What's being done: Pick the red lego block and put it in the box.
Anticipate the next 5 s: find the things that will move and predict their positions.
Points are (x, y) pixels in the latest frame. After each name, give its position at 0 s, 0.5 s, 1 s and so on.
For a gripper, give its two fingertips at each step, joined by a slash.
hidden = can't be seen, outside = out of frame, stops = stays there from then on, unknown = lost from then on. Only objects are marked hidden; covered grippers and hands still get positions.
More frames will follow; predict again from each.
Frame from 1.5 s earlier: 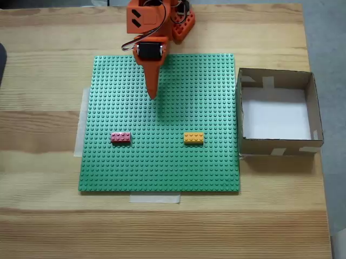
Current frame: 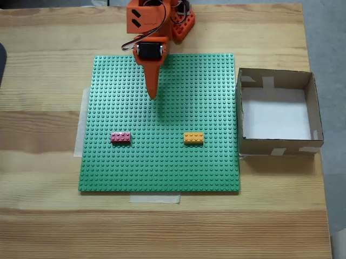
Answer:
orange gripper: (152, 98)/(152, 96) (152, 98)/(152, 96) (152, 98)/(152, 96) (152, 98)/(152, 96) (152, 98)/(152, 96) (152, 96)/(152, 94) (146, 91)/(146, 88) (136, 90)/(136, 88) (127, 102)/(128, 97) (122, 117)/(124, 107) (123, 125)/(126, 112)

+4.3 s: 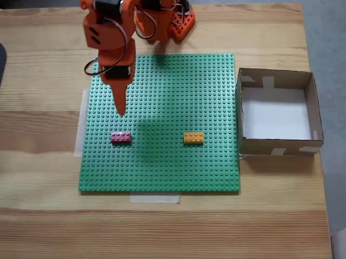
orange gripper: (122, 114)/(123, 106) (123, 121)/(125, 109) (124, 131)/(126, 118) (119, 143)/(121, 128) (118, 147)/(120, 131) (118, 148)/(121, 132) (119, 149)/(122, 133) (118, 147)/(121, 133) (119, 146)/(122, 133) (119, 146)/(122, 133) (121, 140)/(124, 127)

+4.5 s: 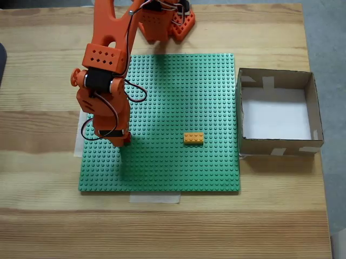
red lego block: (121, 138) (123, 132) (124, 126) (128, 120) (155, 110) (204, 88) (235, 78) (259, 77) (282, 78) (282, 93) (277, 110)
orange gripper: (119, 146)/(122, 133) (121, 140)/(124, 127) (123, 134)/(125, 122) (127, 127)/(128, 116) (156, 117)/(155, 106) (207, 93)/(202, 84) (239, 82)/(232, 75) (264, 81)/(255, 74) (288, 83)/(277, 75) (288, 98)/(277, 90) (283, 115)/(272, 107)

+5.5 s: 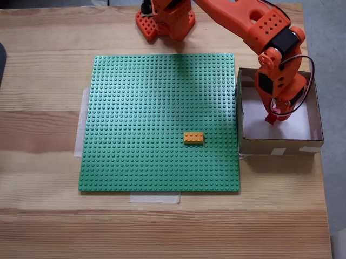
orange gripper: (281, 119)/(270, 112) (284, 118)/(271, 111) (294, 121)/(273, 110) (297, 117)/(279, 108) (299, 105)/(288, 100) (282, 92)/(280, 90) (243, 90)/(241, 88) (193, 88)/(192, 86) (164, 90)/(164, 88) (158, 95)/(158, 93) (156, 99)/(156, 97)

